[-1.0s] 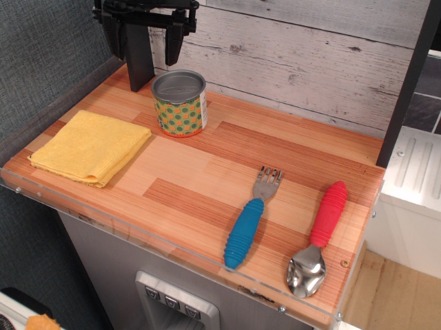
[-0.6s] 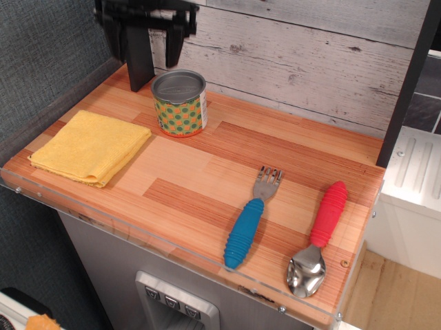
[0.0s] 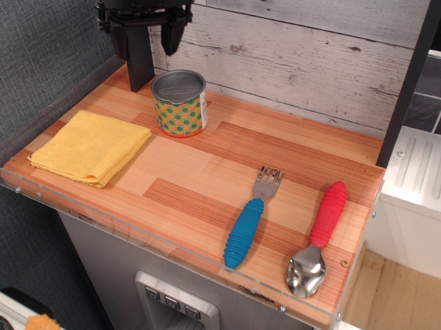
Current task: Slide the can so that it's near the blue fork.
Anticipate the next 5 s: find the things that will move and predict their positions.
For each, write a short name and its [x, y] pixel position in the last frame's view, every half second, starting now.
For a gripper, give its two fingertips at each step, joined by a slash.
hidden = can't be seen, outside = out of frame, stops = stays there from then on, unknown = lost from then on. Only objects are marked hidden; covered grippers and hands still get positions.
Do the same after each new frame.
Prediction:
green and orange dotted can: [180, 104] [180, 104] [180, 104] [184, 106] [188, 108] [204, 111] [228, 119] [255, 122] [266, 124] stops
black robot gripper: [123, 60]/[170, 55] [131, 64]/[170, 53] [132, 74]/[166, 62] [142, 87]/[174, 73] [152, 99]/[183, 83] [168, 102]/[197, 86] [191, 109]/[219, 93] [218, 110]/[246, 94] [229, 111]/[256, 96] [203, 98]/[235, 85] [178, 84]/[215, 74]

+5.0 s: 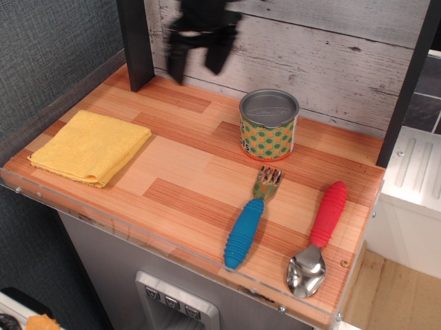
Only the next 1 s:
black robot gripper: [178, 84]/[215, 74] [123, 91]/[171, 88] [77, 105]/[132, 109]

